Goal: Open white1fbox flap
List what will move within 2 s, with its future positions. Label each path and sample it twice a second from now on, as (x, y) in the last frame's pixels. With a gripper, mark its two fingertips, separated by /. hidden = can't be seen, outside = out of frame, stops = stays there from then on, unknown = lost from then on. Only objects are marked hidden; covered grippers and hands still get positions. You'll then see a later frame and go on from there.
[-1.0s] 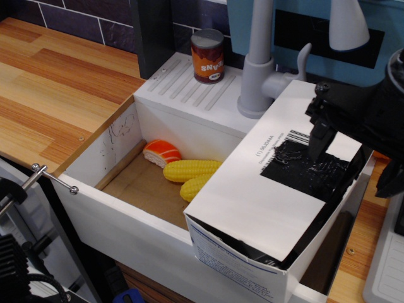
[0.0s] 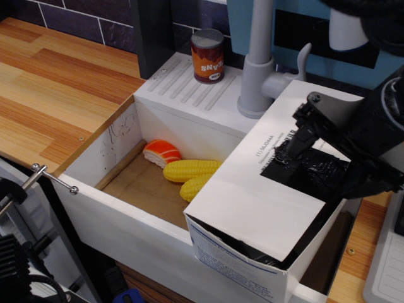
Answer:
white cardboard box flap: (279, 168) (277, 165) (268, 151) (244, 137) (216, 121)
black robot gripper: (290, 156)/(342, 196) (278, 145)/(331, 185) (261, 112)/(311, 156) (239, 59)/(282, 109) (195, 29)/(234, 82)

